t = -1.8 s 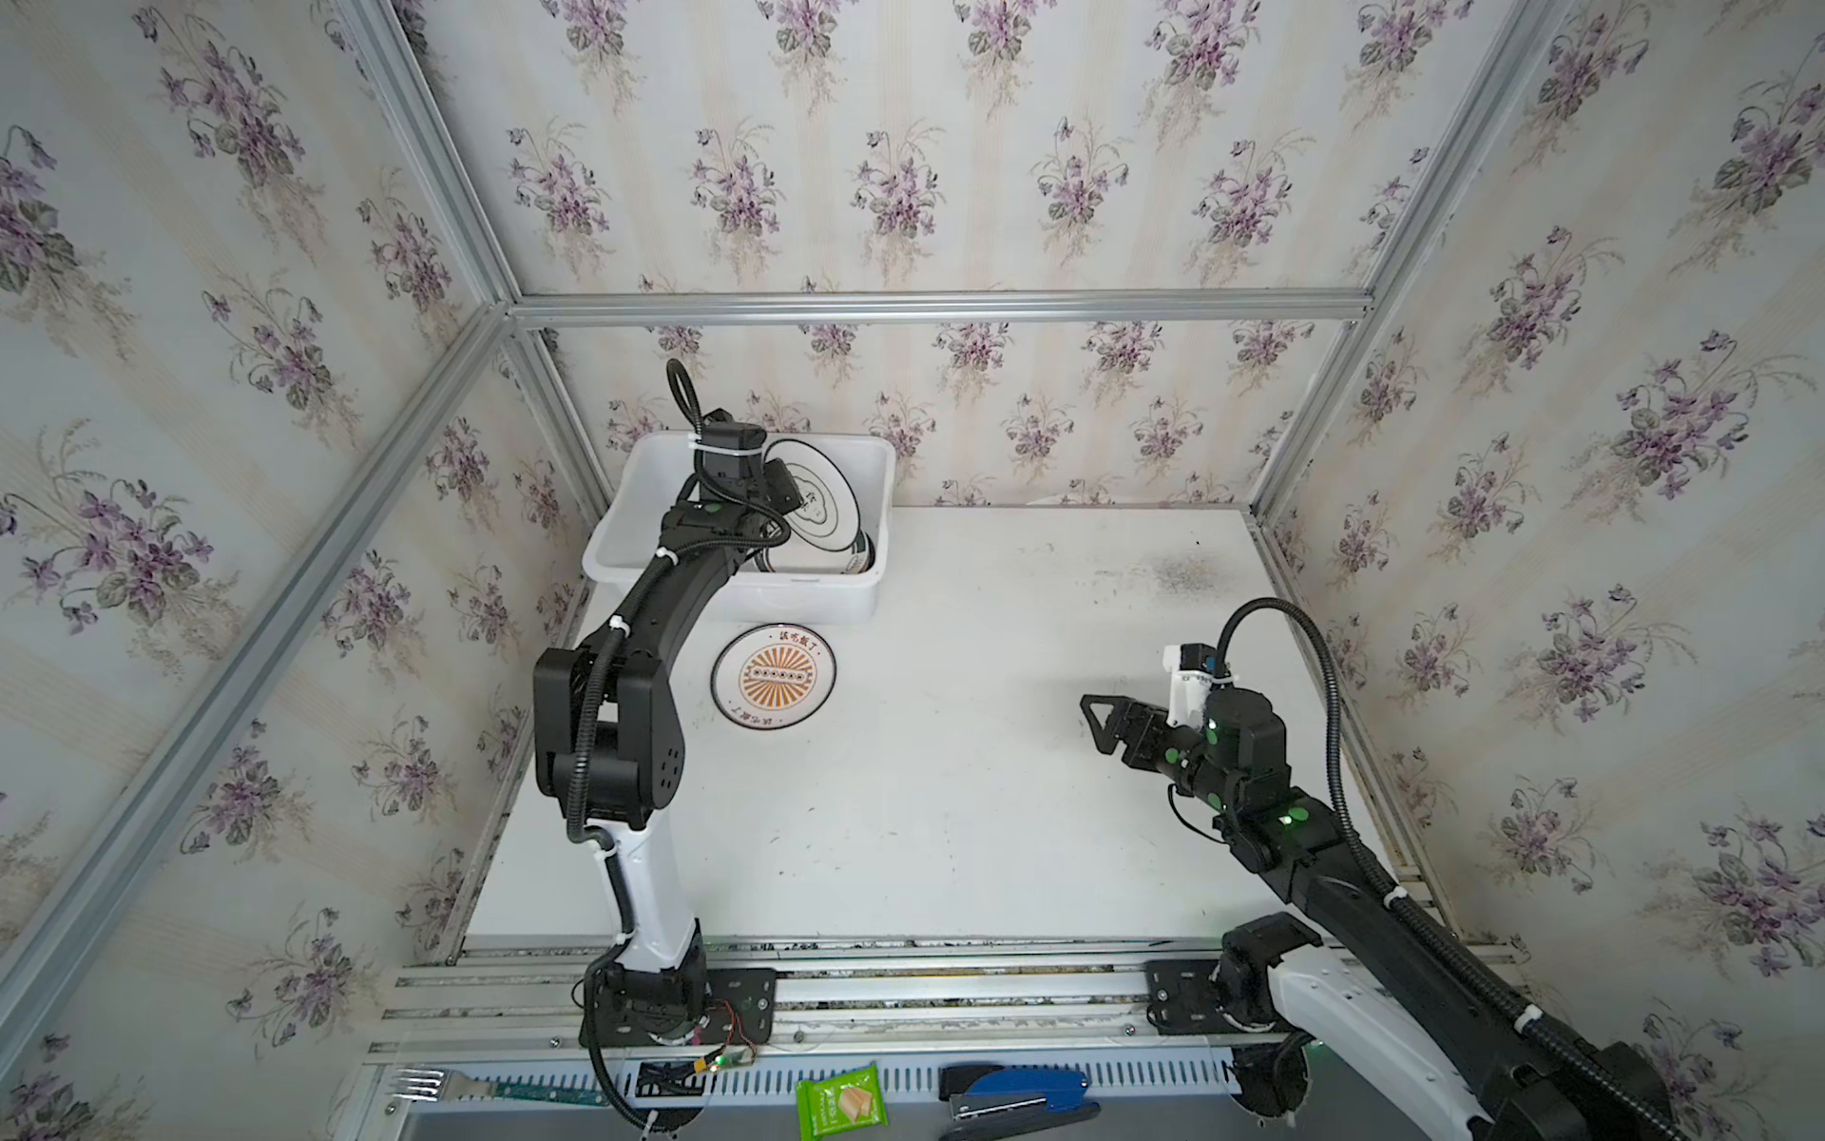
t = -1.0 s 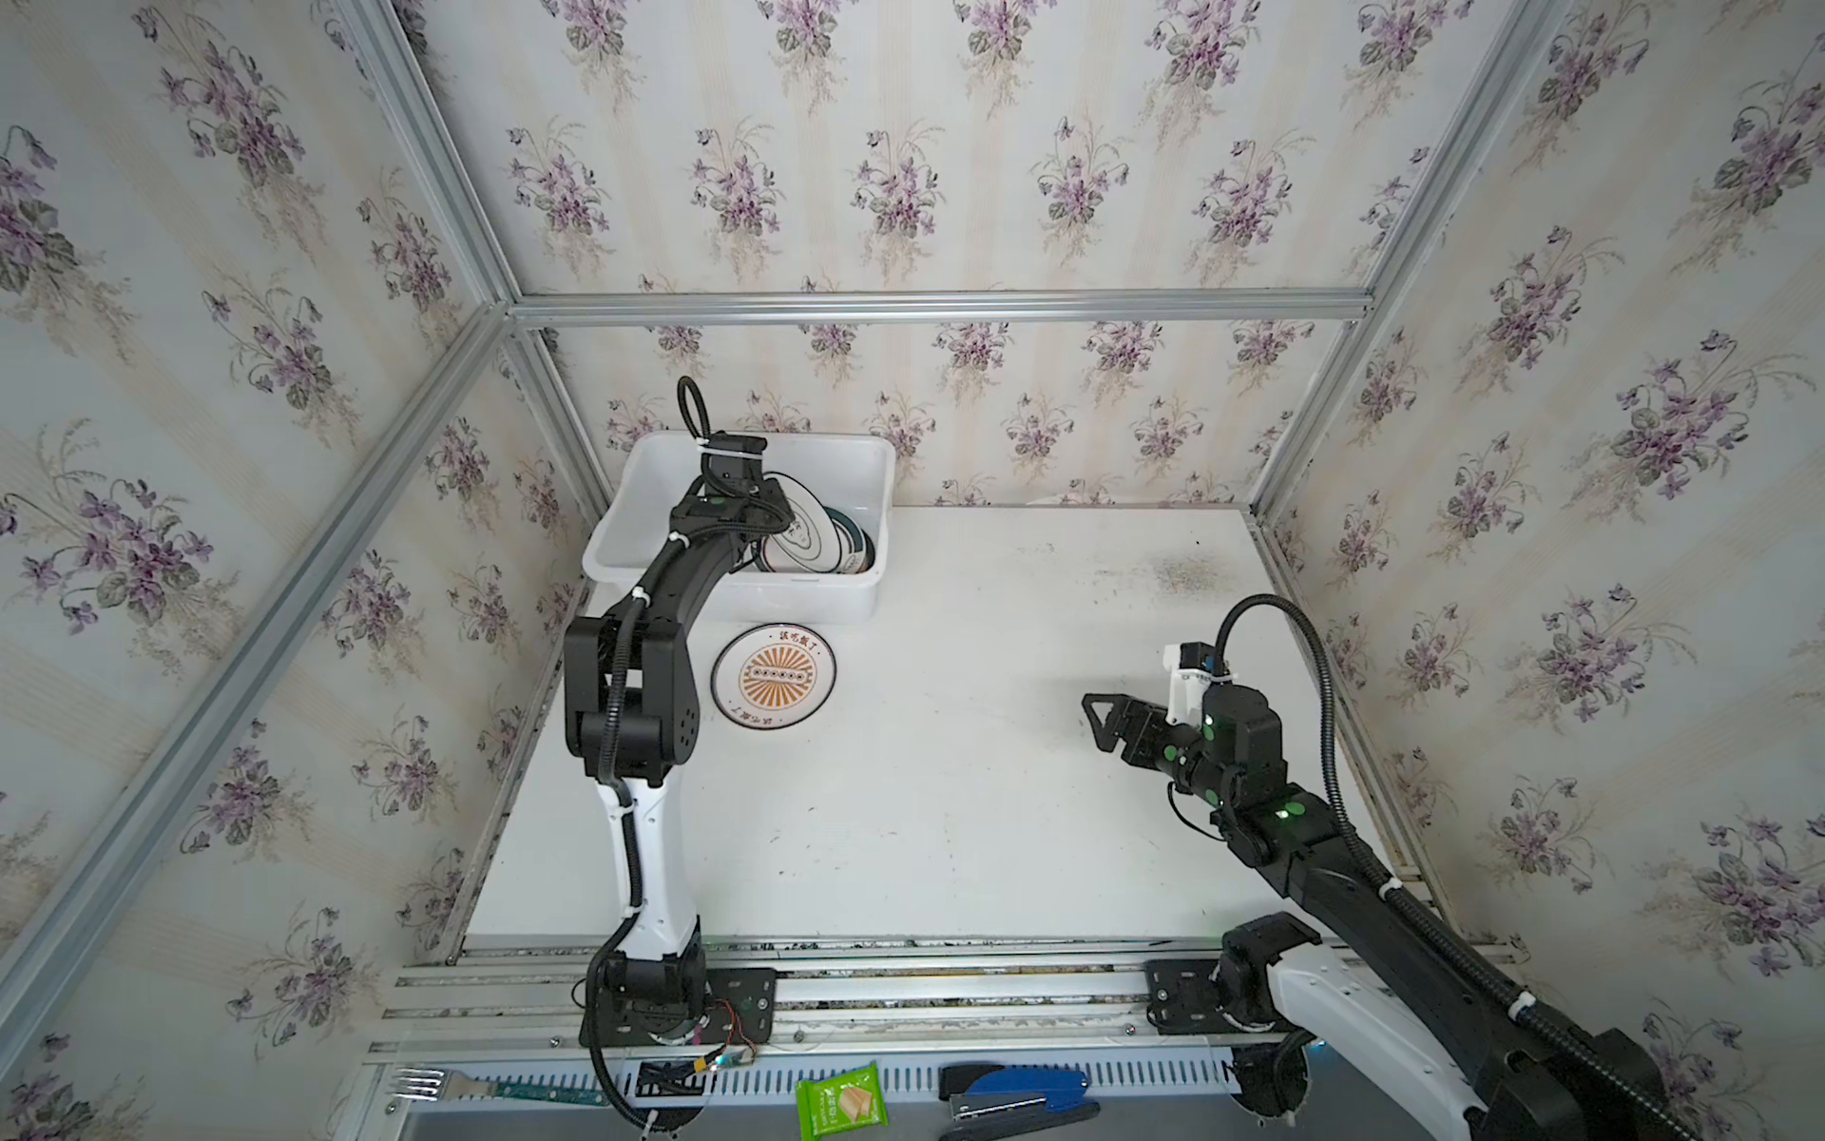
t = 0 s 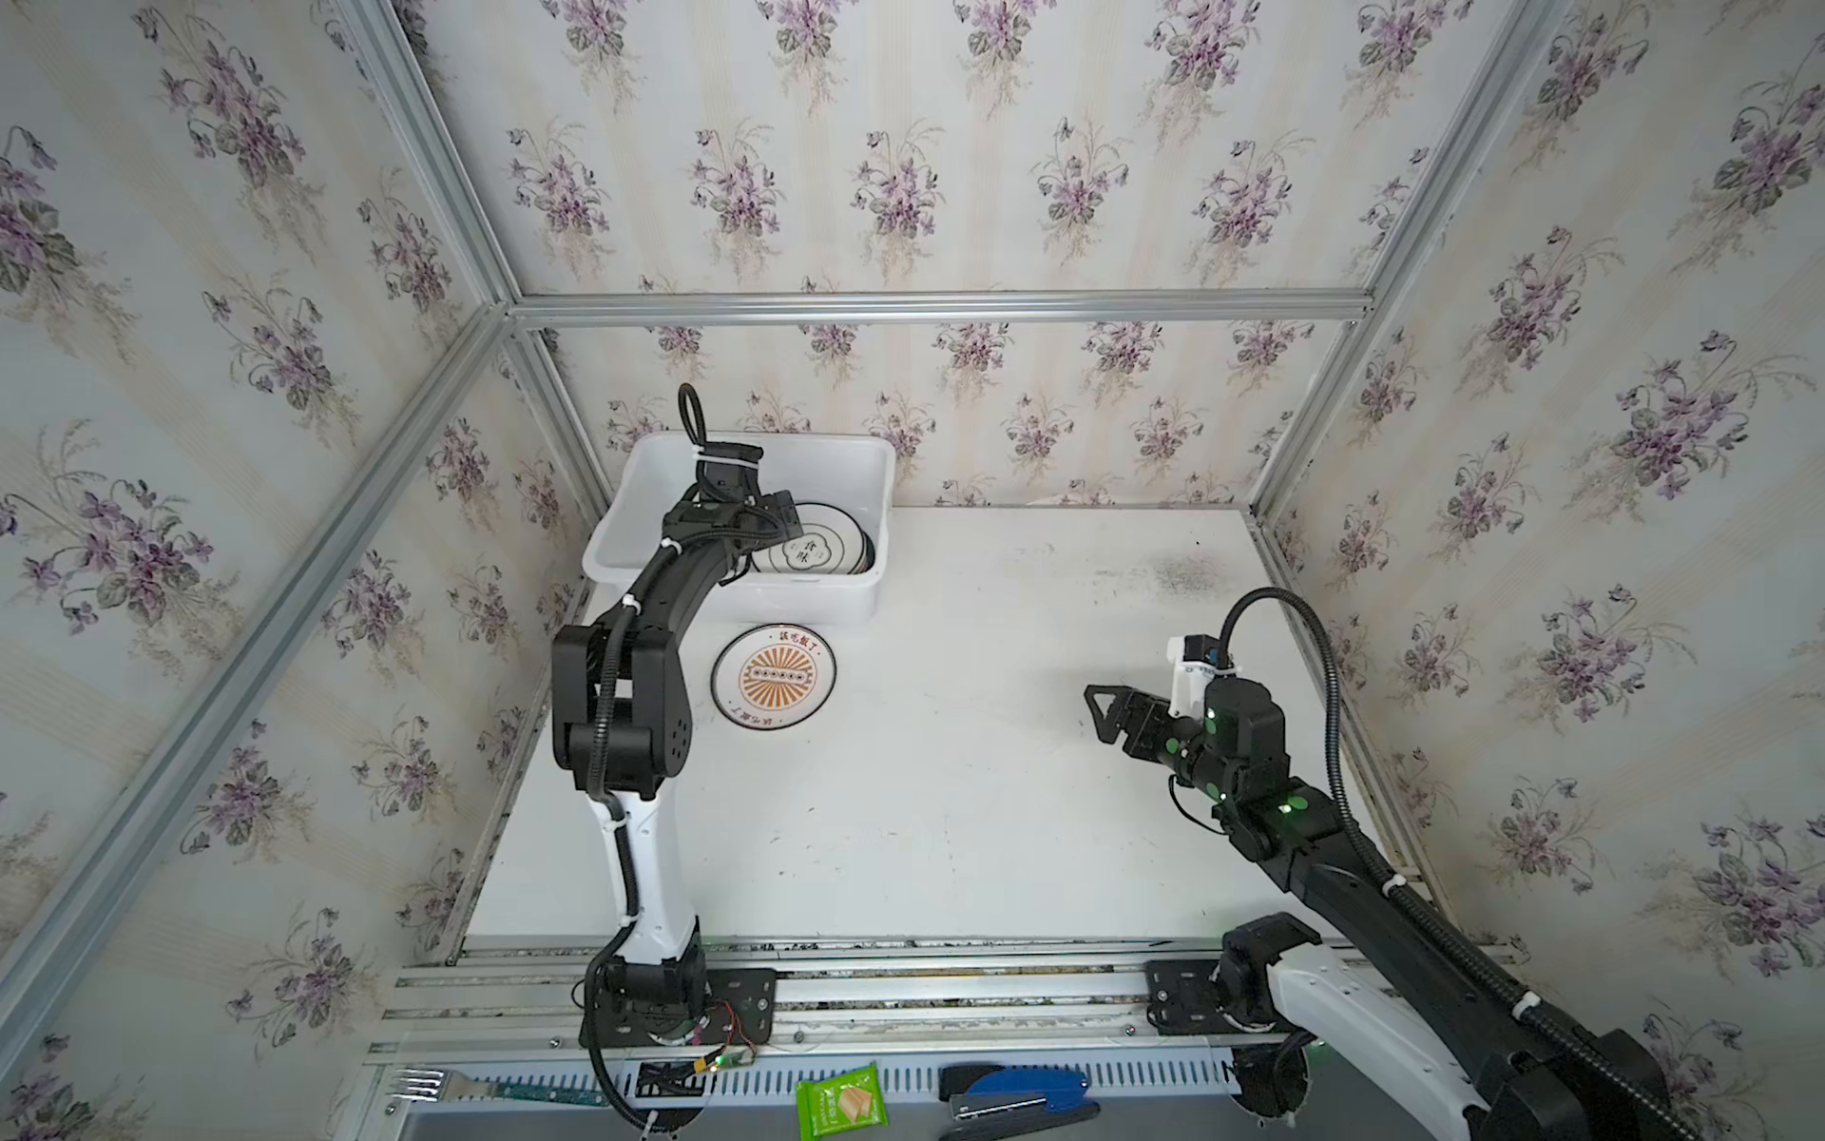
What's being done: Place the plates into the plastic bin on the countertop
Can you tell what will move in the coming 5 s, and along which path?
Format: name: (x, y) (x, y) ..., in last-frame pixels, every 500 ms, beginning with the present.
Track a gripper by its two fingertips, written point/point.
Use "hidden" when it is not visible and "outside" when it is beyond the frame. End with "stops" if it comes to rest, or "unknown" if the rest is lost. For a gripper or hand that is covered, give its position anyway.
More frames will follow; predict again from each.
orange sunburst plate: (773, 676) (773, 676) (773, 676) (773, 676) (773, 676) (773, 676) (776, 675) (785, 674) (798, 679) (878, 673) (898, 639)
robot's left gripper: (724, 536)/(784, 516) (684, 575)/(751, 549) (668, 706)/(732, 670) (687, 735)/(736, 691) (702, 741)/(744, 696) (715, 726)/(741, 691) (733, 710)/(741, 698) (741, 698)/(742, 696) (751, 700)/(752, 698) (825, 679)/(827, 678) (843, 644)/(845, 643)
robot's right gripper: (1087, 689)/(1136, 702) (1077, 656)/(1125, 670) (1057, 650)/(1099, 662) (1051, 658)/(1087, 675) (1051, 659)/(1087, 676) (1052, 659)/(1088, 677) (1054, 661)/(1091, 679) (1054, 662)/(1091, 681) (1049, 663)/(1086, 683) (1051, 647)/(1086, 666) (1050, 643)/(1083, 664)

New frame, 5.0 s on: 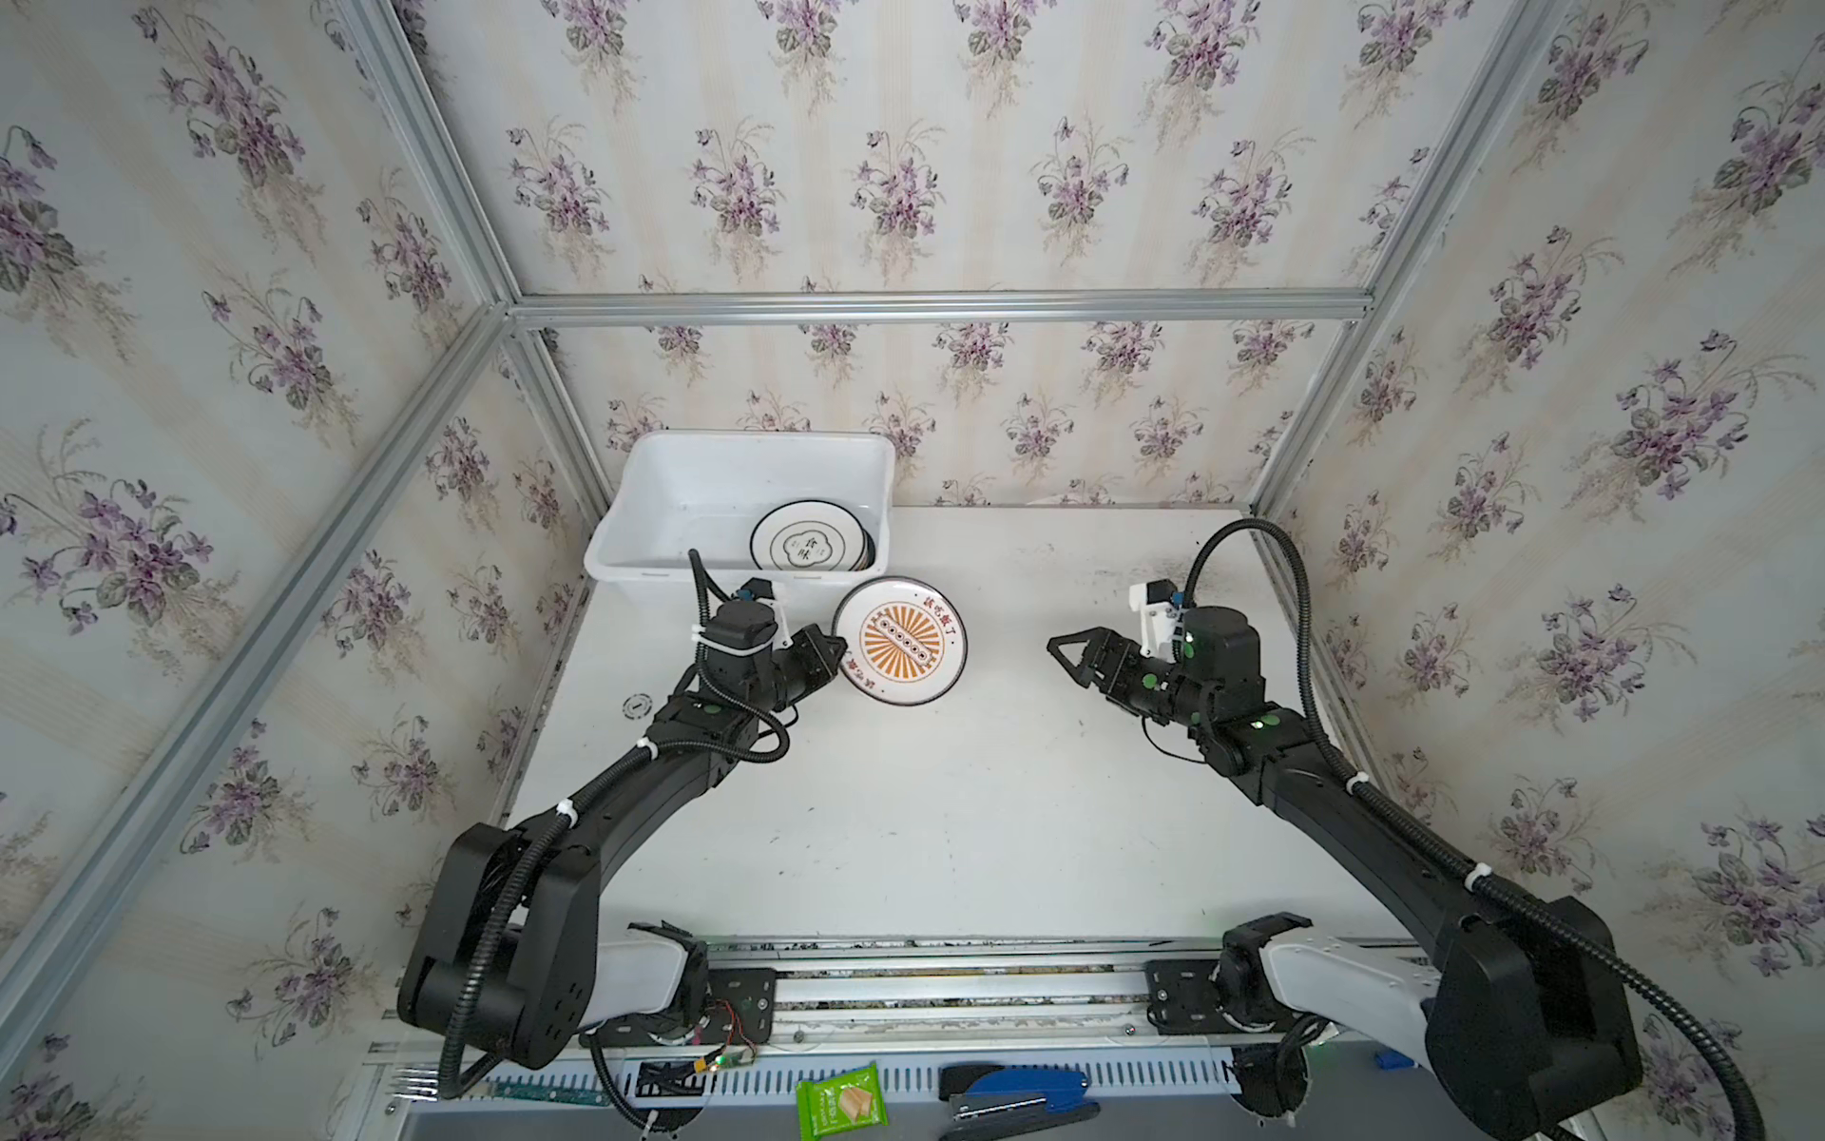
orange sunburst plate: (898, 639) (879, 582) (838, 533) (801, 516) (798, 531) stops
robot's left gripper: (843, 644)/(845, 643) (842, 587)/(845, 586) (785, 545)/(787, 543) (752, 522)/(755, 520) (759, 527)/(761, 526) (761, 530)/(772, 524) (742, 536)/(790, 515) (723, 541)/(784, 519) (683, 606)/(750, 584) (638, 656)/(709, 628) (621, 694)/(693, 669)
robot's right gripper: (1050, 643)/(1083, 664) (1054, 636)/(1086, 656) (1059, 643)/(1094, 660) (1063, 650)/(1100, 666) (1066, 655)/(1104, 672) (1068, 654)/(1107, 671) (1065, 656)/(1105, 675) (1070, 649)/(1110, 671) (1068, 648)/(1110, 671) (1073, 641)/(1121, 661) (1104, 649)/(1161, 665)

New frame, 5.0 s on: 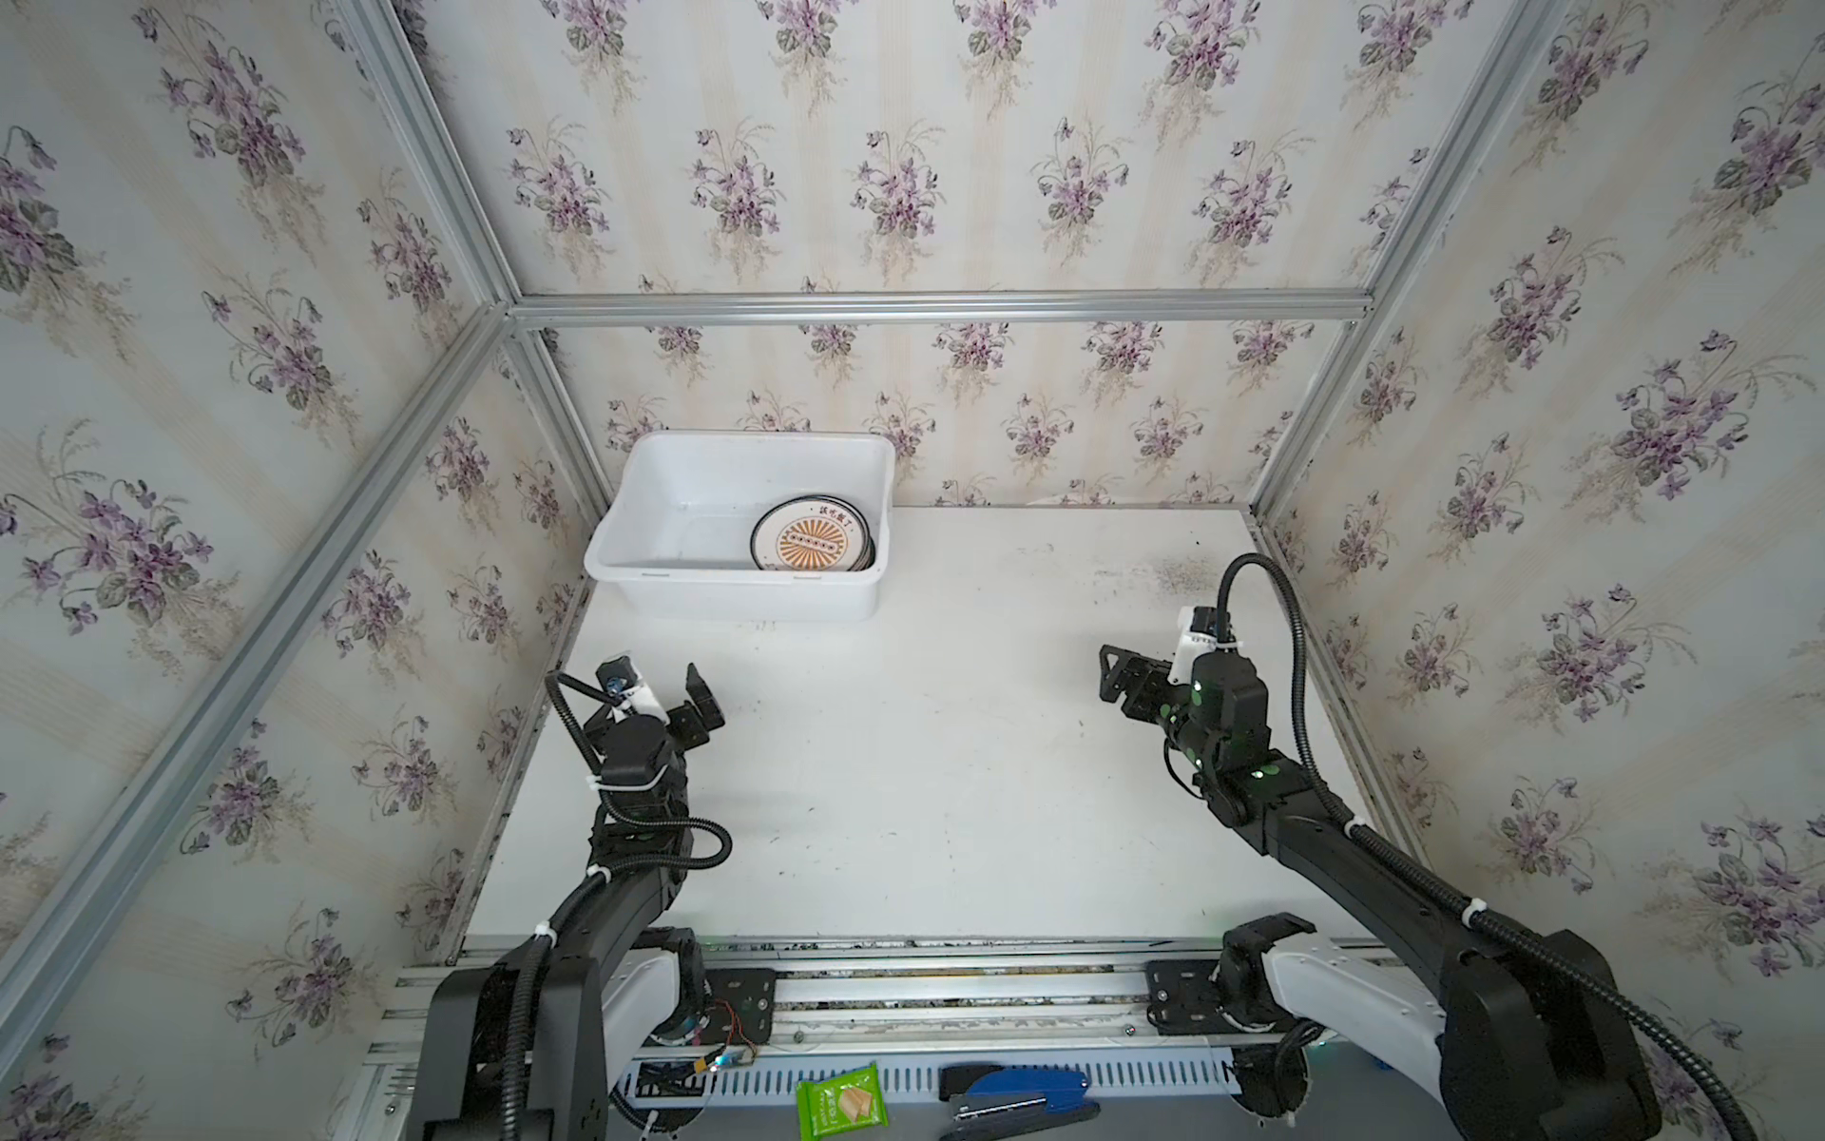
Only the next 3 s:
robot's left gripper: (621, 694)/(693, 669) (642, 679)/(713, 662) (678, 655)/(748, 652) stops
robot's right gripper: (1104, 649)/(1161, 665) (1135, 647)/(1201, 664) (1214, 680)/(1287, 709) (1188, 658)/(1262, 679) (1156, 653)/(1228, 661) (1142, 654)/(1213, 657) (1142, 654)/(1212, 657)

